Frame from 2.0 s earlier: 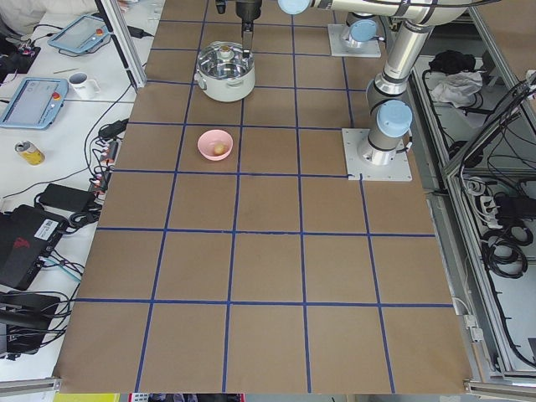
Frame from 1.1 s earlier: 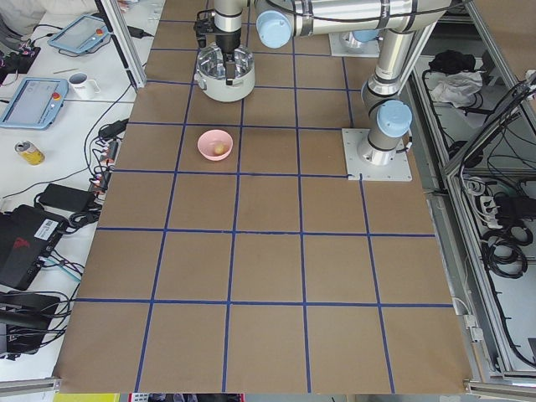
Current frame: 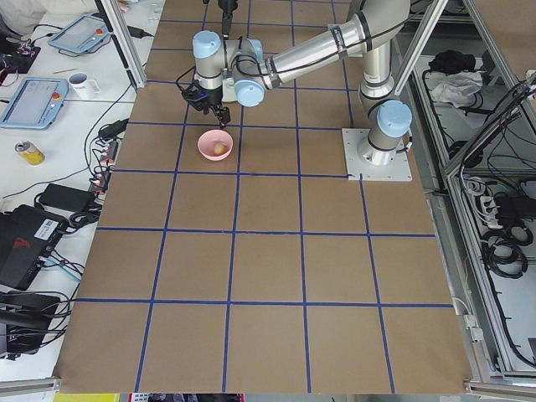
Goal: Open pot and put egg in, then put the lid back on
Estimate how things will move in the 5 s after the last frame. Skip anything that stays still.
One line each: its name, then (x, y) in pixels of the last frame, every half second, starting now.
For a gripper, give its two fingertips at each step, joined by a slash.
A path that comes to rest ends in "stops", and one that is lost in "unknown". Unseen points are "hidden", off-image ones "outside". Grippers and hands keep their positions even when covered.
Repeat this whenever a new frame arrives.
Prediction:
brown egg: (219, 149) (219, 149) (219, 149) (219, 149) (219, 149) (219, 149) (217, 149) (215, 149) (213, 147) (211, 145) (210, 118)
glass pot lid: (225, 59) (225, 59) (225, 57) (224, 54) (224, 51) (231, 26) (234, 17) (236, 8) stops
robot's left gripper: (223, 128)/(208, 115) (223, 130)/(204, 120) (222, 137)/(201, 131) (224, 144)/(204, 138) (228, 147)/(208, 141) (228, 151)/(209, 146) (228, 153)/(210, 148) (224, 153)/(210, 149) (222, 152)/(212, 149) (219, 150)/(209, 147) (212, 132)/(202, 128)
robot's right gripper: (226, 40)/(228, 28) (222, 53)/(226, 42) (223, 57)/(226, 45) (223, 58)/(226, 50) (223, 52)/(224, 46) (228, 27)/(229, 20) (234, 5)/outside (236, 0)/outside stops

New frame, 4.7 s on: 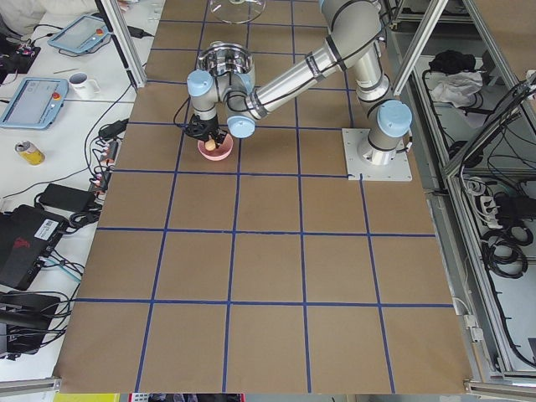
brown egg: (210, 144) (211, 106) (211, 68) (213, 54) (218, 65) (222, 68) (226, 71) stops
robot's left gripper: (217, 147)/(207, 144) (211, 121)/(200, 116) (209, 64)/(199, 58) (219, 54)/(209, 50) (223, 65)/(213, 62) (227, 70)/(217, 67) (232, 74)/(223, 71) (233, 74)/(221, 71) (236, 72)/(217, 66) (230, 62)/(211, 54) (222, 59)/(201, 48)

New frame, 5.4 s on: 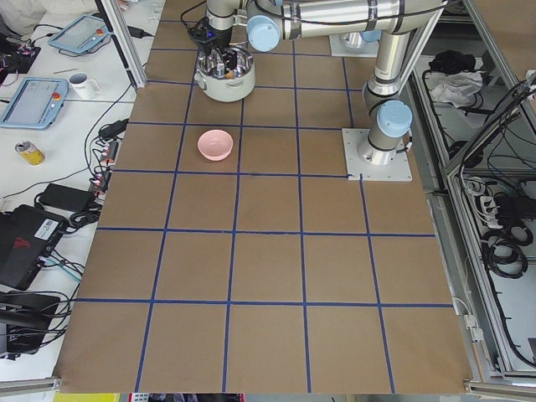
glass pot lid: (234, 26) (231, 42) (230, 50) (229, 57) (228, 59) stops
robot's left gripper: (224, 70)/(205, 55) (242, 74)/(232, 55) (252, 61)/(251, 44) (248, 54)/(250, 38) (241, 61)/(242, 45) stops
robot's right gripper: (232, 18)/(231, 12) (232, 40)/(230, 34) (231, 50)/(229, 44) (229, 54)/(227, 48) (228, 55)/(226, 49) stops

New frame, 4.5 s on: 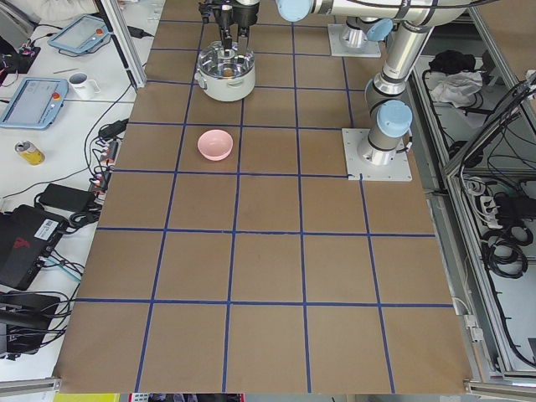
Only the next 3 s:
robot's right gripper: (226, 57)/(224, 51) (225, 57)/(223, 51) (224, 58)/(222, 52) (228, 52)/(225, 42) (235, 28)/(233, 17) (234, 2)/outside outside

